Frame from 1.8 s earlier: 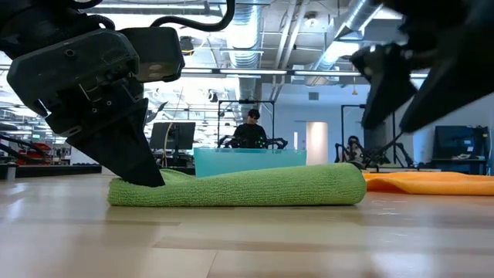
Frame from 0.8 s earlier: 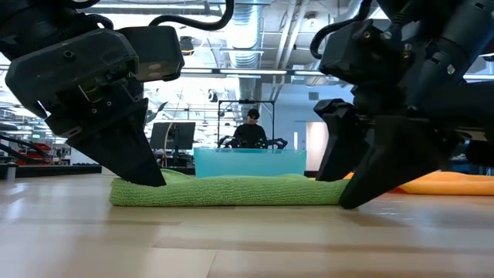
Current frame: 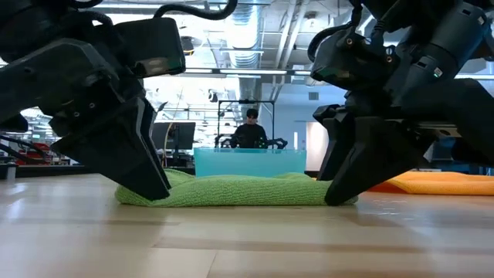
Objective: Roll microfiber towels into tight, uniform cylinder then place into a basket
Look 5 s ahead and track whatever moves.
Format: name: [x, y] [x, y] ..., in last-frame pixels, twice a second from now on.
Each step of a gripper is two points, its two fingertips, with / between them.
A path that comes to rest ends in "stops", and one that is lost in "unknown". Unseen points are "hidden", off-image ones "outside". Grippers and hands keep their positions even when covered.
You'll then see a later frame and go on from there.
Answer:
green microfiber towel: [235, 190] [232, 188] [233, 189] [241, 187] [259, 182] [277, 176] [289, 171] [295, 167] [304, 186] [302, 200] [298, 200]
robot's left gripper: [162, 199]/[157, 207] [176, 140]/[165, 145] [162, 184]/[152, 194] [153, 210]/[145, 220] [156, 211]/[155, 212] [115, 180]/[113, 178] [104, 165]/[102, 161] [104, 169]/[103, 165] [143, 223]/[143, 221] [143, 230]/[143, 229] [147, 232]/[145, 226]
robot's right gripper: [328, 205]/[317, 198] [327, 205]/[318, 199] [328, 205]/[318, 199] [328, 206]/[318, 199] [349, 212]/[339, 209] [477, 185]/[464, 190] [463, 178]/[454, 184] [413, 185]/[410, 190] outside [447, 204]/[444, 207] [429, 206]/[427, 209]

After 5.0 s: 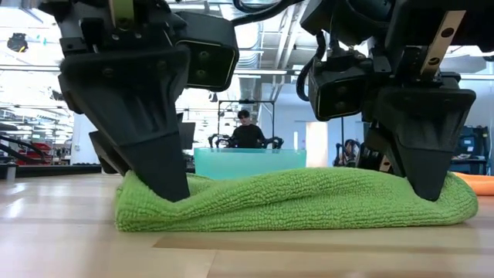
green microfiber towel: [298, 200] [297, 198] [287, 182] [289, 186] [291, 189] [297, 194] [293, 191] [291, 188] [297, 192] [301, 193] [302, 192]
robot's left gripper: [147, 232]/[145, 226] [152, 224]/[143, 215] [165, 108]/[140, 79] [199, 89]/[169, 60] [199, 152]/[177, 151] [189, 197]/[182, 202] [189, 155]/[182, 156] [222, 130]/[214, 129] [197, 183]/[186, 189] [180, 210]/[170, 218] [177, 214]/[168, 222]
robot's right gripper: [429, 206]/[427, 209] [422, 206]/[420, 208] [413, 204]/[411, 207] [402, 202]/[400, 205] [403, 201]/[402, 204] [411, 202]/[409, 205] [412, 203]/[411, 205] [413, 202]/[411, 205] [414, 202]/[412, 205] [419, 200]/[414, 209] [423, 191]/[416, 212]

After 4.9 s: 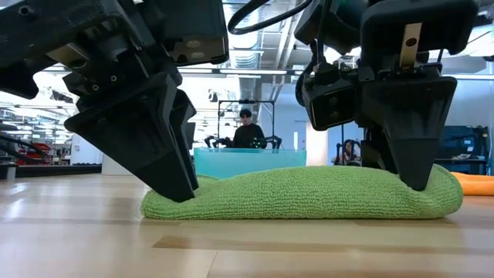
green microfiber towel: [303, 193] [296, 190] [295, 187] [296, 187] [296, 188] [294, 195] [295, 195] [296, 193] [292, 188] [296, 192] [298, 194]
robot's left gripper: [178, 213]/[169, 221] [177, 215]/[167, 223] [178, 215]/[169, 223] [179, 214]/[170, 222] [179, 214]/[170, 222] [180, 214]/[173, 221] [189, 207]/[185, 215] [196, 189]/[186, 202] [214, 131]/[198, 144] [199, 193]/[183, 224] [185, 210]/[179, 221]
robot's right gripper: [422, 192]/[415, 211] [411, 181]/[406, 200] [401, 142]/[395, 154] [412, 50]/[385, 67] [378, 159]/[375, 159] [386, 213]/[384, 213] [389, 215]/[387, 214] [389, 215]/[387, 215] [389, 215]/[388, 215] [385, 214]/[384, 213] [396, 217]/[391, 216]

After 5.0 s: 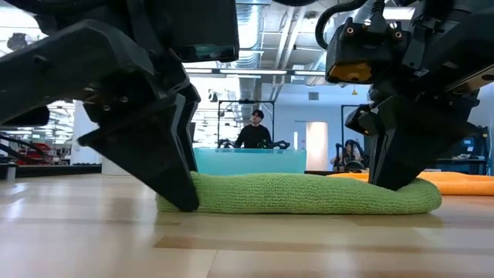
green microfiber towel: [298, 194] [298, 192] [298, 190] [298, 190] [294, 188] [294, 189] [286, 190] [305, 189] [338, 182] [310, 189] [281, 195]
robot's left gripper: [185, 210]/[179, 221] [169, 226]/[167, 228] [161, 230]/[159, 232] [165, 228]/[164, 229] [166, 228]/[165, 229] [168, 228]/[166, 229] [177, 225]/[176, 227] [181, 203]/[180, 204] [164, 182]/[164, 180] [118, 221]/[117, 219] [113, 224]/[112, 222]
robot's right gripper: [396, 217]/[391, 216] [406, 219]/[391, 216] [443, 139]/[417, 143] [487, 140]/[433, 138] [459, 187]/[390, 172] [439, 185]/[377, 169] [404, 231]/[360, 208] [393, 223]/[390, 222] outside [472, 189]/[468, 193] [396, 191]/[395, 194]

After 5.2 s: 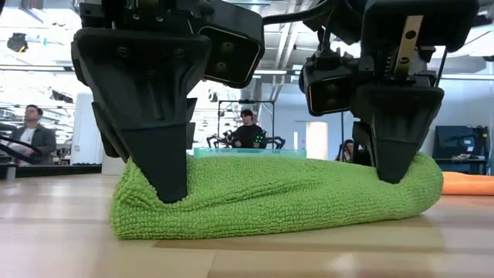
green microfiber towel: [276, 195] [278, 192] [287, 174] [287, 172] [287, 170] [287, 168] [291, 184] [289, 198] [290, 200] [292, 199] [289, 195]
robot's left gripper: [118, 224]/[117, 222] [122, 230]/[108, 220] [73, 177]/[50, 168] [230, 93]/[229, 81] [168, 112]/[160, 103] [228, 64]/[231, 57] [217, 150]/[219, 151] [186, 225]/[183, 232] [168, 234]/[163, 242] [162, 242]/[155, 249] [162, 240]/[155, 247]
robot's right gripper: [391, 191]/[390, 193] [390, 192]/[390, 195] [394, 194]/[393, 196] [390, 194]/[389, 196] [389, 194]/[389, 196] [389, 195]/[389, 196] [389, 196]/[389, 198] [376, 196]/[376, 198] [394, 186]/[388, 205] [402, 185]/[394, 204] [405, 179]/[398, 193]

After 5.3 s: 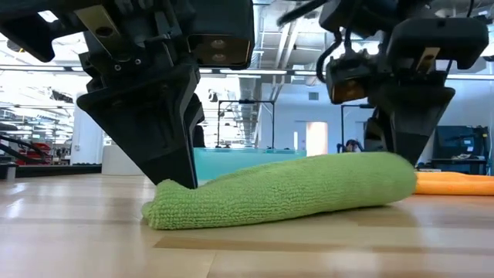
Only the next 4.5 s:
green microfiber towel: [283, 191] [283, 191] [279, 194] [276, 196] [271, 191] [270, 191] [264, 193] [264, 190] [264, 186] [264, 185]
robot's left gripper: [160, 239]/[153, 247] [161, 239]/[154, 246] [162, 239]/[155, 246] [174, 216]/[167, 222] [180, 125]/[175, 125] [259, 102]/[263, 99] [201, 196]/[201, 201] [192, 205]/[190, 212] [190, 204]/[183, 213] [183, 205]/[175, 213]
robot's right gripper: [403, 168]/[397, 176] [406, 98]/[389, 110] [371, 173]/[370, 173] [372, 213]/[371, 213] [371, 207]/[371, 207] [369, 206]/[368, 206] [348, 199]/[348, 199] [332, 197]/[332, 197] [338, 200]/[338, 200] [340, 201]/[338, 201]

